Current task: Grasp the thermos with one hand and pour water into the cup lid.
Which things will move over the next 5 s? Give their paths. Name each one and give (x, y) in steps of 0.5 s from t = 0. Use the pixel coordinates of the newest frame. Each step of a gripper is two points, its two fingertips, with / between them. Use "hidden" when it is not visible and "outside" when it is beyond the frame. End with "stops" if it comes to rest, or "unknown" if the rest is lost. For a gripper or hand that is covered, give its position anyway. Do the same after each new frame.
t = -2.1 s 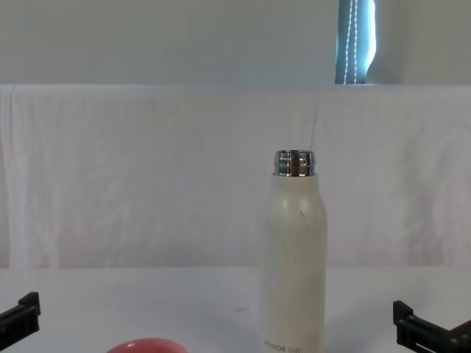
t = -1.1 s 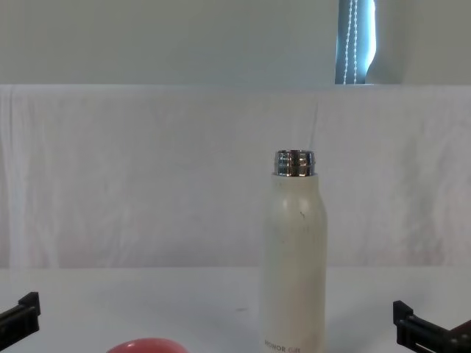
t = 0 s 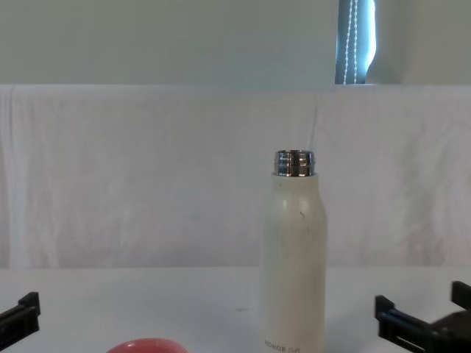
robot's right gripper: (375, 290)/(448, 281) (326, 263)/(391, 258) (299, 254)/(362, 247) (282, 257)/(343, 247) (272, 250)/(332, 241) (259, 245)/(318, 236) (264, 246)/(321, 238) (262, 247)/(319, 239) (255, 245)/(312, 237) stops

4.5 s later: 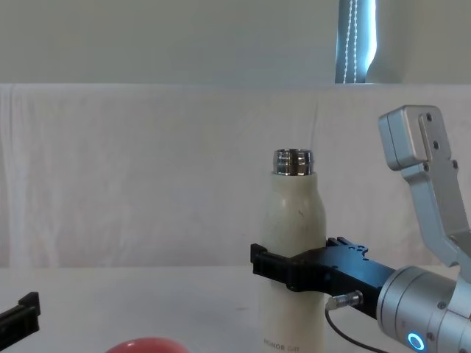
white thermos bottle: (292, 263) (291, 263) (292, 256) (295, 240) (296, 231) (296, 232) (296, 232) (296, 232) (311, 233) (326, 234) (336, 238)
robot's right gripper: (255, 243)/(311, 235) (257, 245)/(310, 237) (256, 243)/(310, 234) (259, 209)/(314, 202) (260, 209)/(315, 202) (259, 209)/(315, 202) (259, 209)/(314, 202) (259, 209)/(314, 202) (259, 207)/(314, 195) (281, 217)/(337, 196) (291, 227)/(348, 198)

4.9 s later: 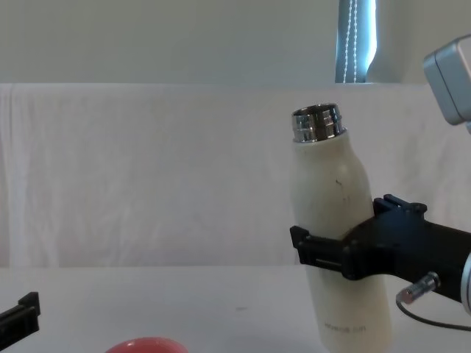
white thermos bottle: (338, 235) (328, 246) (320, 259) (310, 270) (302, 276) (296, 280) (292, 285) (288, 290) (285, 293) (284, 296) (283, 297)
robot's right gripper: (292, 225)/(349, 198) (277, 247)/(333, 205) (273, 270)/(322, 213) (269, 288)/(309, 222) (268, 299)/(299, 228) (265, 309)/(289, 234) (260, 320)/(278, 243) (256, 328)/(269, 251) (256, 333)/(265, 255) (253, 337)/(258, 259) (254, 335)/(259, 257)

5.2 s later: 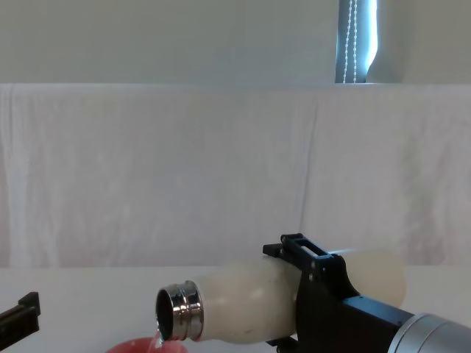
white thermos bottle: (283, 297) (282, 298) (284, 296) (289, 293) (290, 288) (287, 277) (282, 263) (289, 256) (304, 251) (315, 250) (318, 253)
robot's right gripper: (255, 336)/(259, 257) (255, 339)/(258, 260) (253, 339)/(255, 260) (256, 333)/(261, 255) (259, 325)/(271, 248) (255, 316)/(270, 239) (245, 298)/(274, 223) (247, 256)/(297, 197) (254, 244)/(313, 204) (272, 235)/(331, 213) (276, 234)/(334, 217)

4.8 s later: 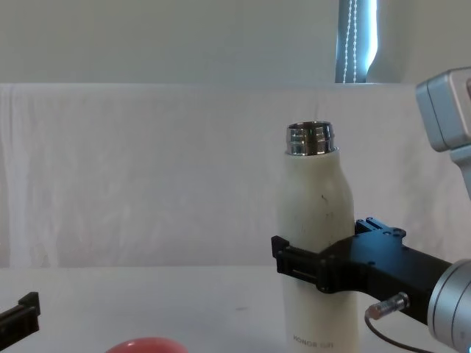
white thermos bottle: (318, 252) (319, 254) (314, 253) (310, 253) (305, 257) (305, 261) (304, 265) (304, 268) stops
robot's right gripper: (275, 234)/(333, 216) (277, 236)/(334, 222) (274, 234)/(329, 222) (274, 232)/(327, 220) (269, 238)/(320, 224) (268, 247)/(319, 233) (266, 251)/(318, 237) (267, 253)/(322, 239) (274, 253)/(329, 240) (284, 248)/(341, 236) (294, 252)/(352, 240)

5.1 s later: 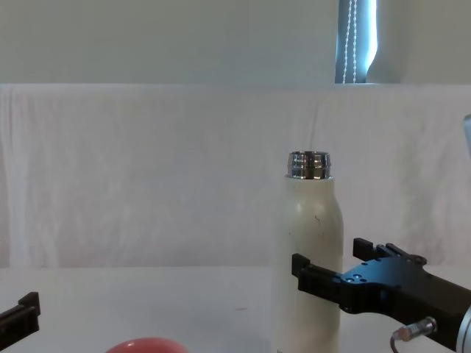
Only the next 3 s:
robot's right gripper: (295, 252)/(354, 240) (312, 260)/(374, 245) (339, 269)/(406, 251) (355, 292)/(426, 272) (364, 308)/(436, 289) (360, 312)/(432, 293) (360, 312)/(432, 293)

